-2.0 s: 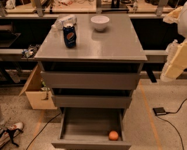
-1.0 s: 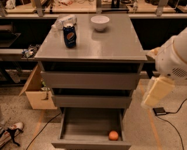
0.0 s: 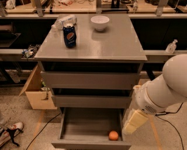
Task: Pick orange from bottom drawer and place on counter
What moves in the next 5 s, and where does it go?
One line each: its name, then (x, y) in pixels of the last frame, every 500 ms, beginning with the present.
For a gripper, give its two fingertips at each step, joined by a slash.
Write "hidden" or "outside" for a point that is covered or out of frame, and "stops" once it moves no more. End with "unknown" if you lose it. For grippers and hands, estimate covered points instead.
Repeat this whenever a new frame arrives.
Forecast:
robot gripper: (124, 132)/(134, 88) (116, 134)/(127, 97) (111, 136)/(122, 106) (109, 137)/(120, 111) (108, 137)/(119, 111) (106, 137)/(116, 113) (103, 137)/(112, 115) (103, 135)/(113, 115) (103, 134)/(113, 116) (103, 135)/(113, 117) (100, 137)/(110, 120)

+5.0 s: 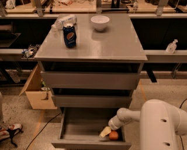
robot gripper: (100, 137)/(110, 120) (100, 137)/(111, 120) (102, 137)/(112, 121) (104, 136)/(114, 122) (105, 136)/(115, 122) (105, 136)/(115, 123) (106, 136)/(115, 124) (108, 137)/(115, 128) (110, 138)/(115, 131) stops

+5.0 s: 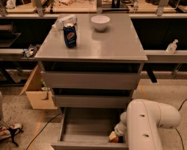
robot gripper: (110, 139)/(115, 132) (110, 139)/(115, 132) (110, 139)/(115, 132) (110, 139)/(115, 132) (110, 139)/(115, 132) (109, 140)/(115, 131) (105, 141)/(115, 129) (105, 141)/(115, 129) (105, 141)/(115, 129) (106, 141)/(114, 130) (109, 140)/(113, 132)

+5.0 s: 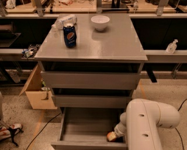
orange: (112, 137) (110, 136) (109, 136) (112, 134) (115, 134) (115, 134) (115, 133) (115, 132) (114, 129) (115, 127) (117, 126)
robot gripper: (109, 140)/(113, 132) (107, 139)/(112, 132) (105, 139)/(111, 132) (109, 138)/(114, 131) (112, 138)/(117, 130) (112, 138)/(118, 130) (113, 138)/(119, 130) (113, 137)/(119, 129) (112, 135)/(119, 127) (112, 134)/(121, 123) (114, 134)/(123, 121)

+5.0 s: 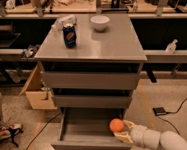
orange: (117, 126) (117, 124) (117, 116) (117, 106) (115, 97) (116, 95) (118, 86) (120, 73) (121, 62) (122, 54) (120, 49)
robot gripper: (114, 134)/(123, 121) (114, 131)/(123, 119) (114, 124)/(123, 111) (113, 114)/(123, 101) (112, 105)/(122, 91) (112, 103)/(123, 89) (114, 94)/(126, 81) (115, 81)/(128, 69) (116, 69)/(129, 58) (116, 62)/(130, 51) (115, 57)/(129, 46)

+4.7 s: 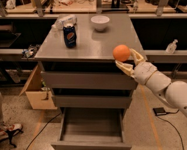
orange: (122, 53) (120, 47) (117, 43) (114, 41) (112, 41) (111, 41) (110, 41) (108, 42) (110, 43) (114, 44) (115, 45)
robot gripper: (116, 61)/(130, 50) (114, 55)/(128, 44) (112, 51)/(125, 40) (109, 48)/(121, 38) (108, 47)/(120, 38) (106, 47)/(118, 38) (105, 47)/(117, 39) (104, 48)/(115, 39) (102, 52)/(119, 37) (101, 55)/(124, 35) (102, 53)/(128, 35)

